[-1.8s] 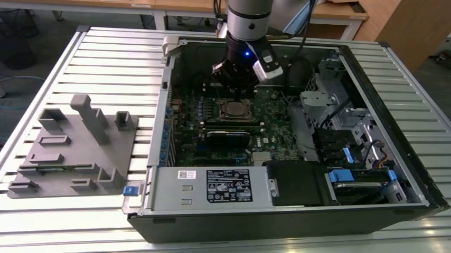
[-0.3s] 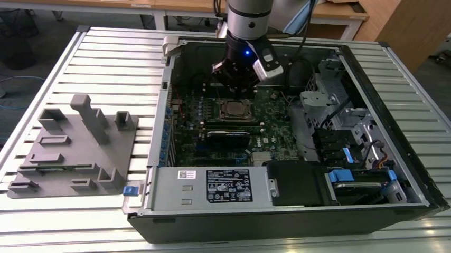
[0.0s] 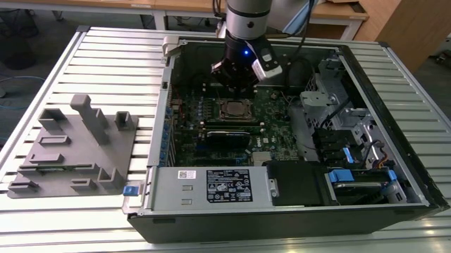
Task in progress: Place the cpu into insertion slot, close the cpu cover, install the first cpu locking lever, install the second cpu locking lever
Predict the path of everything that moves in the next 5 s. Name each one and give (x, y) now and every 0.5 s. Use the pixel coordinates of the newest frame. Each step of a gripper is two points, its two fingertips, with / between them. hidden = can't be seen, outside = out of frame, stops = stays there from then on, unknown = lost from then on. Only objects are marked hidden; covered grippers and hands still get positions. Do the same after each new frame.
gripper: (236, 103)/(236, 103) (233, 103)/(233, 103) (229, 103)/(229, 103) (227, 103)/(226, 103) (226, 103)/(225, 103) stops

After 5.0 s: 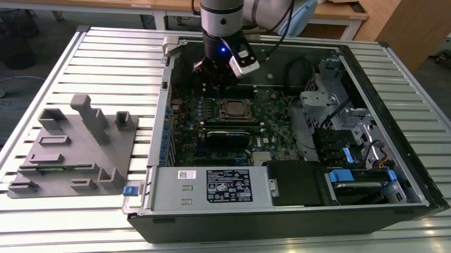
gripper: (223, 102)/(223, 102) (223, 102)/(223, 102) (223, 102)/(223, 102) (222, 101)/(221, 101) (219, 101)/(219, 101) (219, 101)/(219, 101) (219, 100)/(219, 100) (219, 98)/(219, 98) (218, 98)/(217, 98) (214, 99)/(213, 99) (211, 99)/(211, 99)

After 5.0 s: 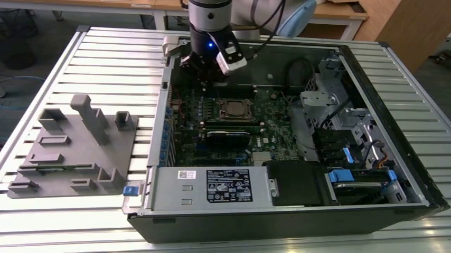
gripper: (211, 99)/(211, 99) (212, 97)/(211, 97) (211, 97)/(211, 97) (211, 96)/(211, 96) (211, 96)/(211, 96) (208, 96)/(208, 96) (208, 96)/(207, 96) (208, 94)/(207, 94) (207, 90)/(207, 90) stops

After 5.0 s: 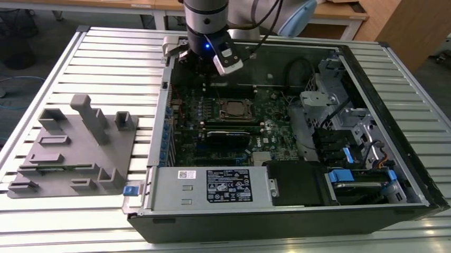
metal cpu locking lever: (218, 93) (219, 92) (219, 92) (221, 91) (223, 91) (232, 93) stops
gripper: (210, 89)/(210, 89) (213, 89)/(213, 89) (218, 89)/(218, 89) (218, 89)/(218, 89) (221, 89)/(221, 89) (225, 89)/(224, 89) (226, 90)/(226, 90) (228, 91)/(228, 91) (232, 92)/(232, 92) stops

